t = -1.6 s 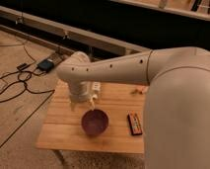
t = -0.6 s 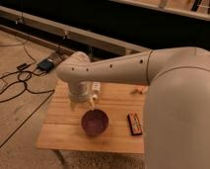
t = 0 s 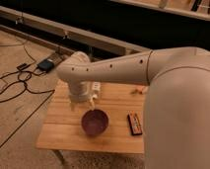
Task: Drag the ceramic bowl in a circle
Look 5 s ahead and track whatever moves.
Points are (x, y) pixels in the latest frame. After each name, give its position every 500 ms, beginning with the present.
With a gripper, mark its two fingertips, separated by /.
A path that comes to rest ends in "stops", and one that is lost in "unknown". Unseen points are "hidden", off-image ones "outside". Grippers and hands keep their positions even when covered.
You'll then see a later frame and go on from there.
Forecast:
purple ceramic bowl: (95, 122) (95, 122) (95, 122) (95, 122) (95, 122) (95, 122) (95, 122) (95, 122) (95, 122) (95, 119) (95, 113)
robot's right gripper: (73, 111)/(94, 109) (73, 111)/(94, 109) (73, 111)/(94, 109) (73, 111)/(94, 109) (73, 111)/(94, 109) (73, 114)/(93, 111) (74, 121)/(93, 119) (73, 126)/(92, 123) (76, 126)/(89, 125) (82, 125)/(83, 125) (79, 120)/(80, 120)

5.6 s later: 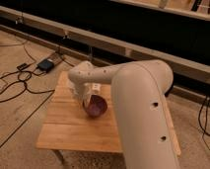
purple ceramic bowl: (95, 106) (104, 104) (111, 108) (115, 114) (109, 124) (98, 124) (89, 122) (91, 112) (100, 106) (112, 108) (110, 115)
robot's right gripper: (83, 108)/(84, 108) (92, 104)/(94, 104) (100, 109)/(101, 109) (102, 117)/(103, 117) (94, 128)/(96, 128) (85, 132)/(86, 131) (75, 127)/(77, 127) (77, 116)/(78, 116) (88, 107)/(89, 107) (100, 107)/(102, 107) (104, 118)/(106, 118)

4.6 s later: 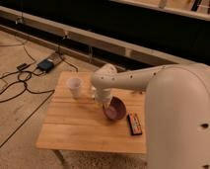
purple ceramic bowl: (115, 108) (109, 116) (104, 124) (96, 130) (85, 122) (87, 113) (96, 109) (103, 110) (103, 113) stops
robot's right gripper: (103, 109)/(104, 109) (104, 121)/(105, 121) (95, 134)/(97, 134) (81, 136)/(82, 136) (71, 128)/(72, 128) (73, 118)/(74, 117) (83, 112)/(85, 111) (92, 113)/(93, 113) (90, 117)/(92, 117) (89, 118)/(92, 117) (89, 118)/(91, 117)

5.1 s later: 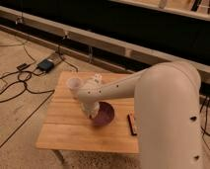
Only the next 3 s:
robot's right gripper: (89, 118)/(91, 117) (89, 118)/(91, 117) (89, 118)/(91, 117) (89, 118)/(91, 117) (88, 118)/(93, 117) (82, 119)/(98, 116) (79, 120)/(100, 115)

